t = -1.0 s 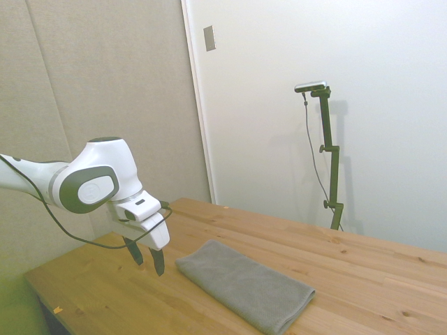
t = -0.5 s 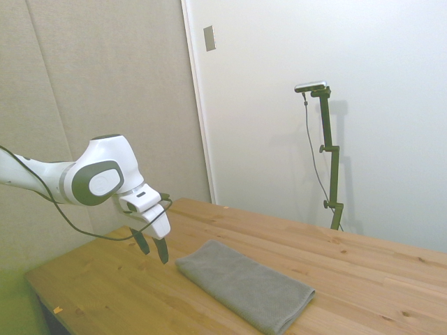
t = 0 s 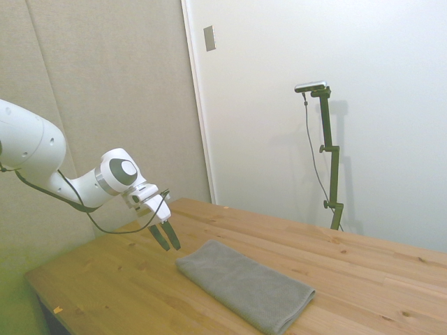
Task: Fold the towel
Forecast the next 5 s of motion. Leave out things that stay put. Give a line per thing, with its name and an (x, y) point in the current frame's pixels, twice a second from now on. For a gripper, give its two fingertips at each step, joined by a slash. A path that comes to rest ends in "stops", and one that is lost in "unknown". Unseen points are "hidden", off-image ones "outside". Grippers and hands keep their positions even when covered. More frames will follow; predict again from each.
gray towel: (246, 284) (246, 284) (246, 284) (246, 284) (246, 284) (246, 284) (246, 284) (241, 280) (239, 275) (243, 273) (252, 279)
gripper: (180, 247)/(170, 248) (189, 245)/(181, 249) (197, 251)/(190, 255) (204, 254)/(196, 258) (209, 255)/(201, 259) (206, 257)/(200, 259) (204, 261)/(201, 262) (201, 252)/(201, 252) (202, 236)/(202, 236) (220, 238)/(220, 238) (242, 261)/(242, 261)

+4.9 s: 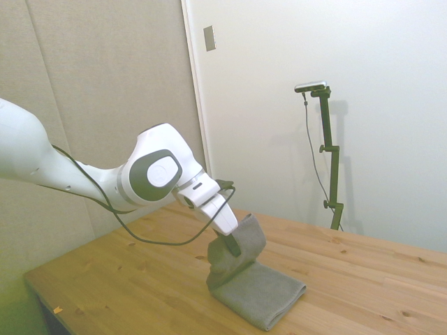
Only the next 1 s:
gray towel: (250, 277) (261, 288) (262, 293)
gripper: (239, 255)/(239, 254) (259, 276)/(259, 276) (269, 283)/(263, 278)

